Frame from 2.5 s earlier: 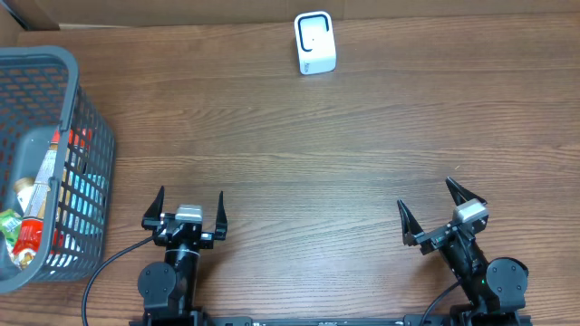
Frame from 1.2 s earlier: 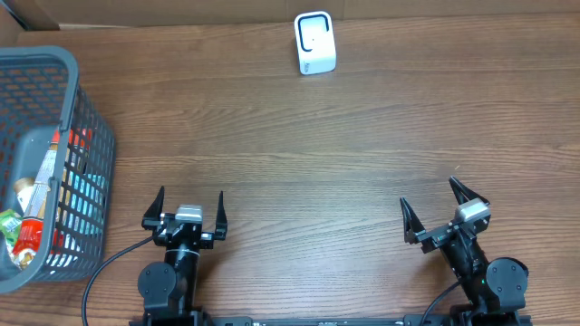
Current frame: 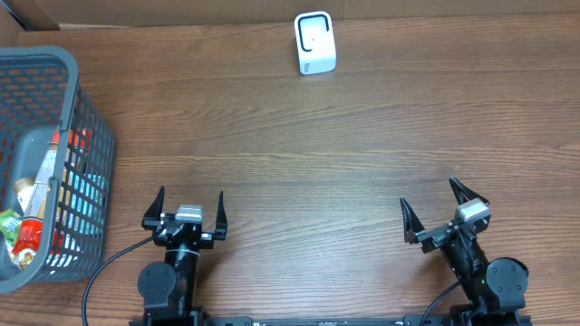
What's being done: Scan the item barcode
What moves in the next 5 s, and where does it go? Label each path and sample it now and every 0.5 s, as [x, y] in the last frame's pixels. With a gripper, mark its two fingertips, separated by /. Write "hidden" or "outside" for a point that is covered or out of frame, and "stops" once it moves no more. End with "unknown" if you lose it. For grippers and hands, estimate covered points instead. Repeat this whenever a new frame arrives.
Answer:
orange spaghetti packet: [51, 193] [51, 193] [51, 193] [51, 193] [51, 193] [51, 193] [51, 193] [51, 193] [50, 192] [42, 179] [49, 141]
robot's left gripper: [166, 188]/[215, 191] [166, 188]/[215, 191] [166, 189]/[215, 191] [158, 179]/[209, 181] [150, 136]/[203, 139] [21, 138]/[66, 101] outside [14, 164]/[51, 141] [59, 167]/[88, 157] [61, 163]/[65, 162] outside
robot's right gripper: [398, 198]/[445, 179] [398, 198]/[445, 179] [395, 200]/[442, 179] [402, 184]/[451, 164] [383, 135]/[425, 120] [375, 137]/[413, 125] [382, 139]/[423, 129] [378, 140]/[418, 133] stops

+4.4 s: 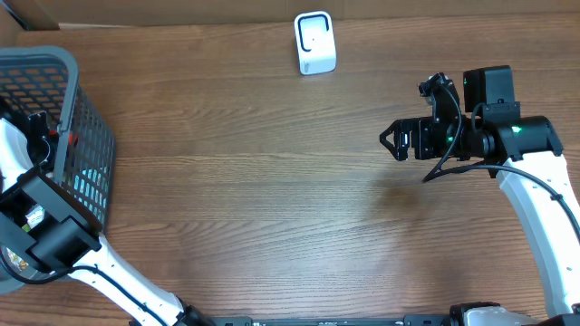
orange spaghetti packet: [46, 188] [24, 141] [148, 138] [273, 135] [318, 142] [331, 151] stops
teal snack packet: [87, 198] [87, 197] [89, 196] [91, 196] [92, 196] [92, 196] [92, 196] [92, 196] [92, 195] [93, 192] [87, 186]
robot's left gripper: [64, 164]/[68, 163] [4, 123]/[8, 120] [69, 26]/[76, 25] [288, 83]/[291, 82] [328, 117]/[343, 112] [274, 39]/[310, 36] [34, 119]/[68, 88] [4, 195]/[22, 160] [61, 201]/[86, 178] [83, 197]/[104, 179] [96, 184]/[96, 184]

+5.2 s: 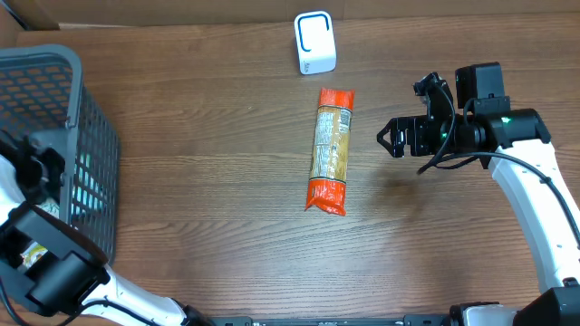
teal snack packet: [82, 185] [49, 87] [255, 122] [281, 149] stops
white tube with gold cap: [51, 221] [51, 221] [51, 221] [51, 221] [51, 221] [51, 221] [51, 220] [53, 218] [45, 197] [49, 143] [176, 83]
robot's left gripper: [73, 178]/[73, 178] [42, 83]/[43, 83] [253, 115]/[253, 115] [258, 142]/[293, 132] [50, 119]/[105, 88] outside/[19, 163] [29, 225]/[67, 193] [49, 228]/[85, 203] [64, 216]/[65, 216] outside/[0, 108] [192, 72]/[193, 72]

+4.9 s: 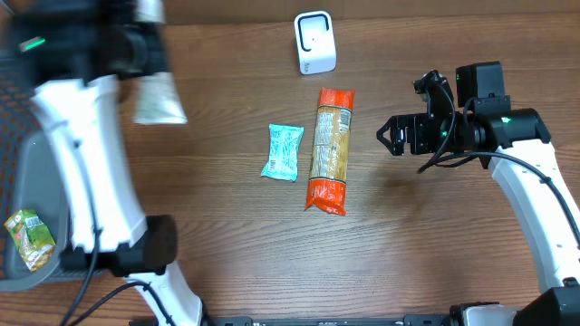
white tube with gold cap: [157, 68] [252, 143] [256, 152] stops
green and yellow pouch: [29, 239] [29, 239] [29, 239] hidden [29, 239] [29, 228] [28, 175] [28, 122] [47, 87] [148, 126] [228, 157]
robot's left gripper: [157, 59]/[158, 59] [253, 139]/[255, 139] [235, 106]/[269, 101] outside/[24, 114] [21, 223]/[56, 186] [9, 250]/[50, 217] [44, 241]/[53, 234] [48, 190]/[48, 190] [70, 87]/[70, 87] [214, 136]/[214, 136] [211, 156]/[233, 150]
robot's right gripper: [376, 136]/[414, 130] [376, 138]/[414, 132] [376, 138]/[414, 132] [376, 138]/[414, 132] [376, 138]/[414, 132] [376, 138]/[414, 132] [377, 136]/[416, 130] [377, 135]/[416, 129] [377, 135]/[416, 129] [374, 134]/[411, 129] [350, 138]/[385, 140]

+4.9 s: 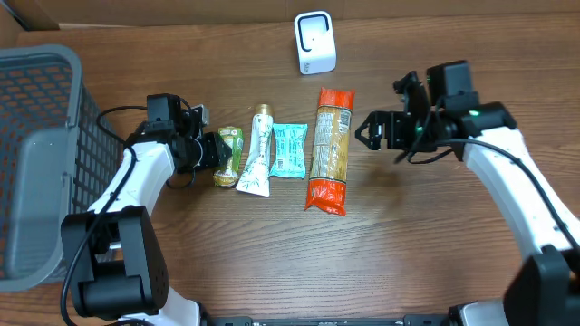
orange spaghetti packet: [331, 151] [333, 151] [336, 151] [372, 134] [392, 125] [393, 125] [394, 124] [394, 124] [392, 123] [391, 124] [392, 130]
robot's left gripper: [214, 155]/[230, 150] [207, 139]/[241, 130] stops
robot's right gripper: [354, 136]/[390, 137] [300, 153]/[328, 151] [287, 177]/[316, 175] [388, 142]/[421, 153] [401, 111]/[421, 133] [351, 114]/[377, 134] [351, 126]/[378, 140] [385, 145]/[422, 157] [396, 115]/[422, 138] [405, 122]/[418, 131] [397, 124]/[420, 120]

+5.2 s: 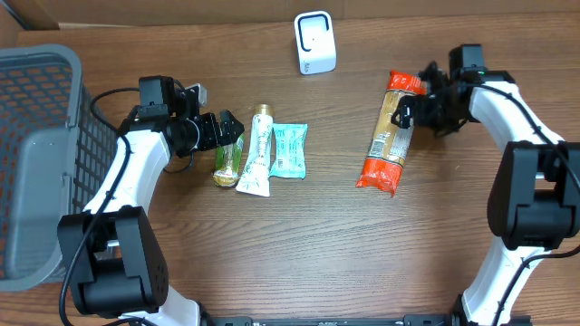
orange spaghetti packet: [392, 132] [392, 132] [390, 131] [383, 130] [372, 131] [372, 139] [387, 141] [394, 131] [391, 140] [389, 149] [380, 147]
robot's right gripper: [395, 125]/[427, 128] [389, 125]/[413, 137] [389, 129]/[406, 136] [386, 131]/[401, 136] [379, 130]/[388, 133] [379, 146]/[381, 148] [397, 135]/[399, 136] [396, 127]/[396, 127] [394, 142]/[395, 142] [382, 140]/[402, 145] [378, 142]/[380, 143]

